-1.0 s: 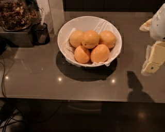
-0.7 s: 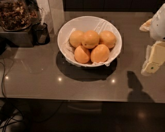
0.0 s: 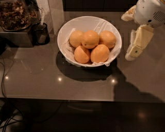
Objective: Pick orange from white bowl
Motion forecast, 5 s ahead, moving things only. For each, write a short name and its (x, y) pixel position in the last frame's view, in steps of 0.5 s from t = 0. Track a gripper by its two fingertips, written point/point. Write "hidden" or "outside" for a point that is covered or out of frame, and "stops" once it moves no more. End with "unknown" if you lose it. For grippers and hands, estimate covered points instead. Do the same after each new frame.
robot gripper: (129, 59)/(123, 18) (123, 55)/(117, 16) (117, 51)/(111, 14) (110, 48)/(104, 14) (101, 48)/(95, 19) (99, 48)/(93, 19) (92, 46)/(88, 20) (89, 48)/(87, 25) (90, 50)/(87, 30) (89, 49)/(87, 32) (89, 48)/(88, 32)

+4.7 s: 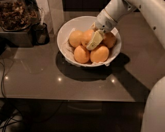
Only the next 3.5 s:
orange with dark spot: (90, 39) (90, 38) (91, 38) (95, 37) (102, 38) (108, 38) (112, 39) (116, 40)
robot gripper: (88, 48)/(87, 32) (89, 48)/(88, 32) (91, 47)/(89, 30) (95, 47)/(93, 30) (101, 48)/(100, 31) (107, 49)/(106, 32) (111, 50)/(110, 32) (115, 51)/(114, 33)

